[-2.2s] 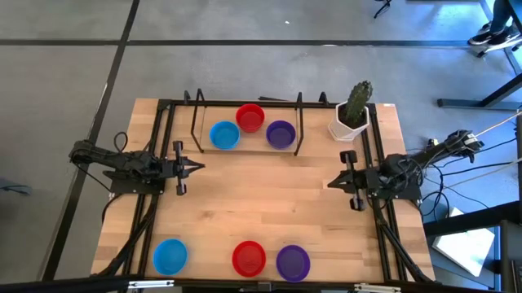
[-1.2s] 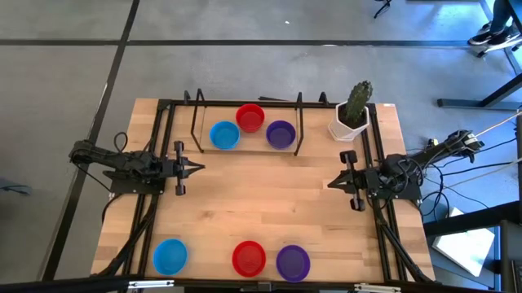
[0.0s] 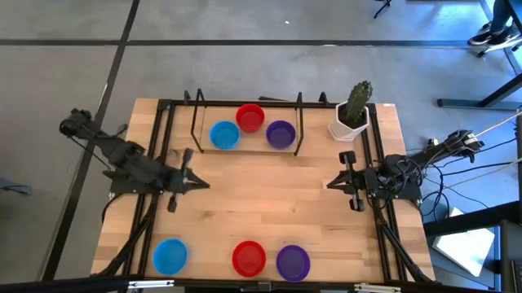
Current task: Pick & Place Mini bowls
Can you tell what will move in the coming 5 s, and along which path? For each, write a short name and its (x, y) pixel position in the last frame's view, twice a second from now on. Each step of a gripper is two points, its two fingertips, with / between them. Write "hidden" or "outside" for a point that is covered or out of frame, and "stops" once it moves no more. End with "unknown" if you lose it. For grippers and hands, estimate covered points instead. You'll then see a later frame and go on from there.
blue mini bowl: (170, 256) (170, 256) (170, 256) (170, 256) (170, 256) (170, 256) hidden (202, 231) (206, 219) (210, 200) (208, 185)
robot's left gripper: (209, 185)/(209, 185) (197, 207)/(196, 210) (188, 233)/(185, 246) (183, 238)/(180, 251) (183, 236)/(181, 250) (183, 235)/(181, 248) (183, 241)/(182, 241) (204, 224)/(204, 224) (207, 208)/(207, 208) (211, 181)/(211, 182) (205, 170)/(205, 170)

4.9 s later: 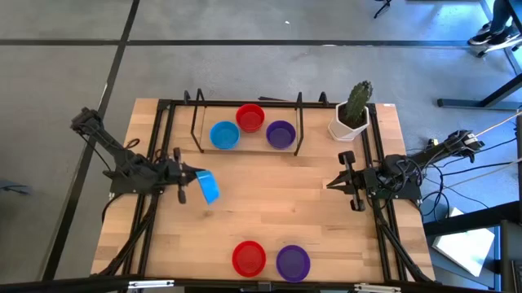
blue mini bowl: (208, 186) (207, 178) (208, 121) (221, 129) (225, 131) (224, 133) stops
robot's left gripper: (206, 171)/(206, 171) (204, 163)/(204, 163) (197, 106)/(198, 106) (220, 115)/(220, 115) (224, 118)/(224, 119) (220, 122)/(220, 122) (220, 124)/(220, 125) (211, 109)/(213, 116) (209, 151)/(207, 156) (203, 150)/(203, 150) (203, 165)/(203, 165)

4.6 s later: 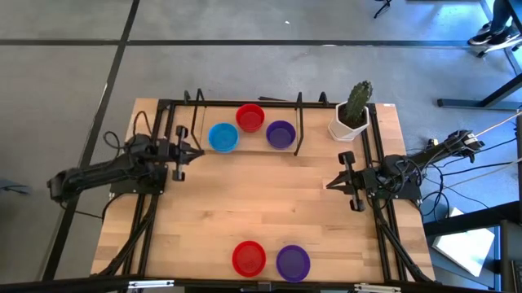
robot's left gripper: (204, 152)/(204, 152) (202, 166)/(202, 166) (203, 169)/(203, 169) stops
robot's right gripper: (326, 188)/(326, 187) (321, 180)/(321, 179) (322, 179)/(322, 178) (323, 178)/(323, 177) (323, 178)/(323, 177) (323, 178)/(323, 177) (322, 179)/(322, 178) (316, 189)/(316, 188) (271, 220)/(271, 219) (247, 251)/(243, 245) (249, 248)/(242, 234)

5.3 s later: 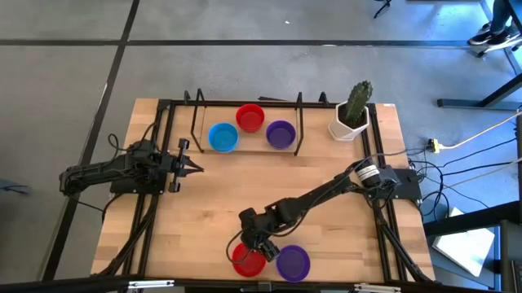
red mini bowl: (249, 258) (255, 242) (261, 226) (268, 210) (319, 187) (325, 185) (327, 185) (326, 186) (319, 181) (291, 173) (246, 121)
robot's right gripper: (250, 251)/(243, 238) (247, 243)/(243, 236) (241, 228)/(241, 228) (258, 191)/(258, 191) (320, 162)/(320, 162) (326, 167)/(326, 167) (325, 169)/(325, 168) (324, 170)/(324, 169) (323, 168)/(323, 167) (296, 154)/(296, 154) (253, 104)/(253, 104)

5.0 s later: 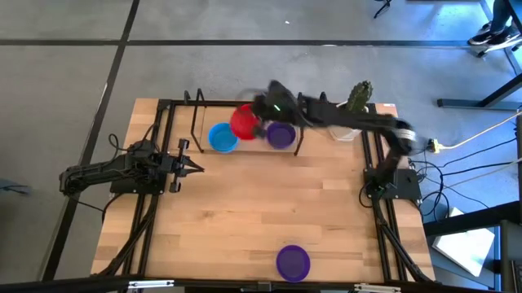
red mini bowl: (246, 121) (247, 110) (250, 113) stops
robot's right gripper: (253, 104)/(253, 104) (252, 94)/(252, 94) (256, 100)/(256, 99) (254, 104)/(256, 100) (239, 100)/(242, 92) (288, 119)/(288, 118) (327, 153)/(327, 153) (332, 187)/(332, 187) (331, 183)/(331, 182) stops

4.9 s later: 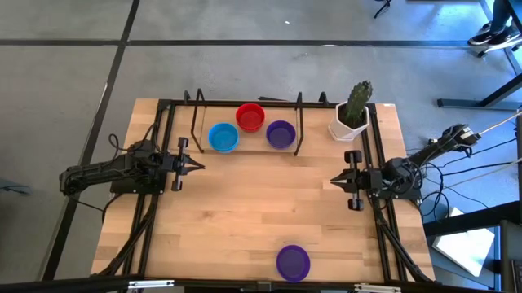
robot's right gripper: (331, 184)/(331, 182) (331, 184)/(331, 182) (331, 184)/(331, 182) (331, 184)/(331, 182) (324, 189)/(324, 189) (284, 213)/(284, 210) (289, 249)/(283, 237) (289, 255)/(284, 241) (289, 254)/(285, 242) (286, 248)/(285, 244) (277, 247)/(277, 247)

